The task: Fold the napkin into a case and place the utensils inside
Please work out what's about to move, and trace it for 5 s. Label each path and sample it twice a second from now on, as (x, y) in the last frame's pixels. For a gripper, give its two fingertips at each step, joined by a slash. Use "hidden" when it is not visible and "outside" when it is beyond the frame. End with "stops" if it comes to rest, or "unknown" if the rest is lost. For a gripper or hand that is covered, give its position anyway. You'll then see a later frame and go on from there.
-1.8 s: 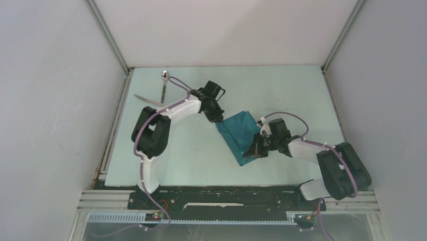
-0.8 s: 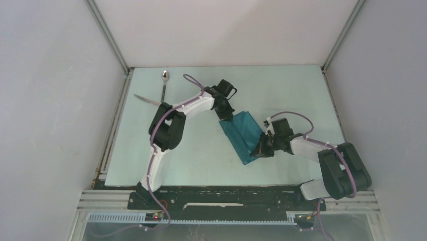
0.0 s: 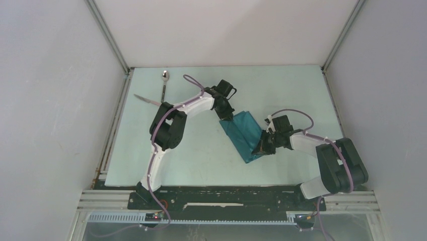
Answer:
robot's left gripper: (232, 119)/(232, 119) (231, 117)/(231, 117) (232, 117)/(232, 117) (233, 117)/(233, 117) (232, 118)/(234, 117) (230, 115)/(240, 110) (230, 114)/(230, 114) (234, 115)/(234, 115) stops
robot's right gripper: (253, 153)/(253, 153) (250, 144)/(258, 144) (238, 144)/(245, 145) (239, 152)/(245, 154) (237, 153)/(243, 155) (236, 153)/(242, 154) (236, 152)/(242, 154) (235, 152)/(241, 154) (226, 134)/(233, 138) (222, 126)/(228, 132) (227, 138)/(232, 144)

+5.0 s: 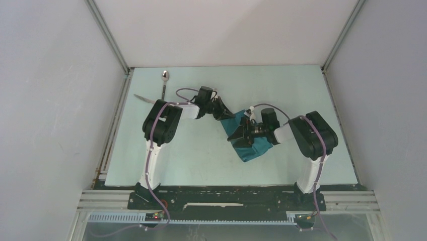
robot's left gripper: (235, 116)/(235, 116) (235, 117)/(235, 117) (235, 117)/(235, 117) (235, 117)/(235, 117) (232, 109)/(238, 104) (228, 132)/(236, 128) (228, 134)/(237, 130) (229, 133)/(237, 129) (235, 133)/(238, 131) (241, 139)/(242, 138) (242, 139)/(243, 138)
robot's right gripper: (227, 139)/(233, 145) (231, 149)/(236, 154) (234, 155)/(239, 159) (238, 157)/(244, 160) (266, 136)/(276, 144) (265, 142)/(273, 149) (264, 142)/(271, 147) (264, 142)/(269, 147) (264, 142)/(268, 145) (261, 141)/(261, 141) (252, 145)/(252, 145)

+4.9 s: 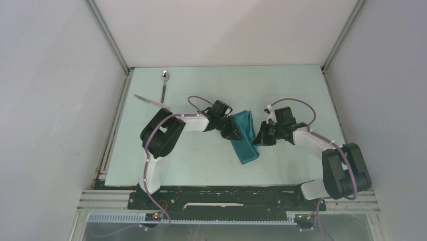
robot's left gripper: (241, 139)/(242, 138) (242, 139)/(242, 139) (242, 139)/(242, 139) (232, 139)/(235, 137) (231, 123)/(241, 119) (231, 129)/(239, 126) (233, 131)/(235, 130) (233, 130)/(235, 130) (233, 130)/(235, 130) (233, 130)/(235, 130) (226, 131)/(231, 128)
robot's right gripper: (253, 144)/(253, 144) (246, 149)/(246, 149) (239, 150)/(239, 150) (238, 153)/(238, 153) (238, 153)/(238, 153) (238, 153)/(238, 153) (237, 141)/(246, 144) (236, 114)/(243, 117) (234, 112)/(240, 114) (238, 115)/(238, 115) (233, 116)/(233, 116)

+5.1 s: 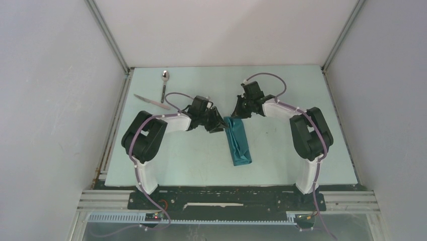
robot's left gripper: (224, 129)/(228, 127) (225, 120)/(228, 118) (225, 121)/(227, 120) (224, 123)/(225, 121) (224, 123)/(225, 122) (224, 123)/(225, 122) (224, 123)/(225, 122) (223, 123)/(224, 123) (223, 123)/(224, 123) (219, 122)/(223, 119) (220, 124)/(226, 120)
robot's right gripper: (233, 117)/(233, 117) (230, 117)/(230, 117) (230, 119)/(231, 119) (230, 119)/(233, 119) (232, 122)/(234, 121) (231, 123)/(234, 123) (233, 123)/(233, 123) (230, 124)/(230, 124) stops

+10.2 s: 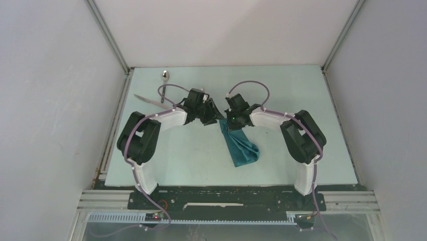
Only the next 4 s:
robot's left gripper: (217, 122)/(223, 118) (221, 126)/(224, 126) (221, 127)/(223, 127) (221, 128)/(225, 128) (223, 125)/(224, 125) stops

